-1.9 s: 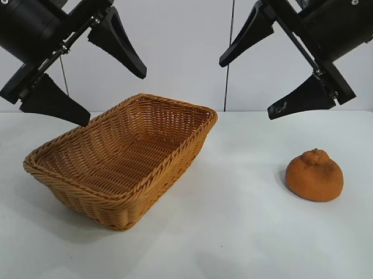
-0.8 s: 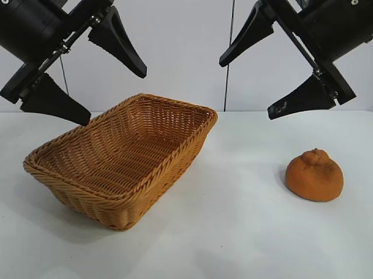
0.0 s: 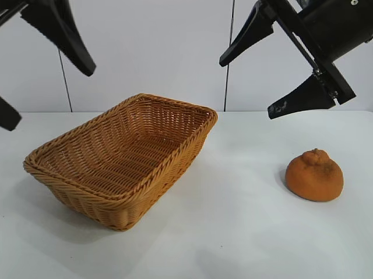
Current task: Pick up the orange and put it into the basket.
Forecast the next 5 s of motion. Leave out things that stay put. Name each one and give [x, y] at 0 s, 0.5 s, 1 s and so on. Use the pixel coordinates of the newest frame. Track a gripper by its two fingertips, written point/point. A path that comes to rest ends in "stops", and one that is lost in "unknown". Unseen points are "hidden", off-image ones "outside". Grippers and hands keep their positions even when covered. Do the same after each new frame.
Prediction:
brown wicker basket: [121, 159] [121, 159] [121, 159] [121, 159] [121, 161] [140, 164] [151, 158] [163, 152] [165, 161] [167, 167] [168, 170]
left gripper: [16, 125]/[91, 73] [11, 173]/[85, 112] [29, 204]/[92, 145] [38, 237]/[97, 181] [62, 222]/[82, 190] [74, 204]/[80, 188] [74, 178]/[85, 170] [74, 153]/[89, 153] [73, 156]/[94, 157] [61, 164]/[104, 157] [37, 131]/[93, 125]

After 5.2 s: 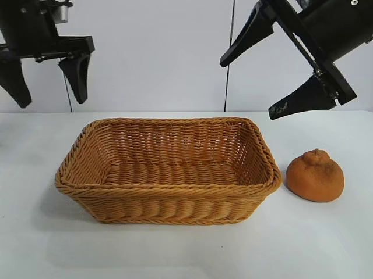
orange with knobby top: [315, 176] [315, 176] [315, 176] [315, 176] [315, 176] [315, 176] [315, 176] [315, 176] [315, 176] [318, 167] [328, 132]
left gripper: [26, 107]/[82, 103] [0, 102]/[33, 98] [0, 101]/[0, 98] outside outside outside outside outside outside outside outside
right gripper: [221, 65]/[270, 115] [221, 65]/[270, 115] [221, 65]/[270, 116] [221, 65]/[270, 116] [222, 65]/[271, 116] [222, 66]/[271, 116] [259, 74]/[318, 102] [297, 115]/[362, 127] [298, 158]/[353, 168] [308, 171]/[342, 170] [321, 135]/[348, 125]

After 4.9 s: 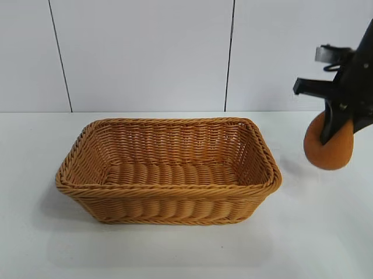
orange with knobby top: [329, 140] [322, 88] [252, 76] [191, 131] [184, 161] [190, 165] [194, 168] stops
right gripper: [323, 144]/[349, 134] [314, 92]/[346, 79] [244, 82]/[276, 68] [187, 137]/[211, 126] [180, 154]/[208, 146] [190, 116]/[235, 110] [213, 84]/[271, 81] outside outside outside outside

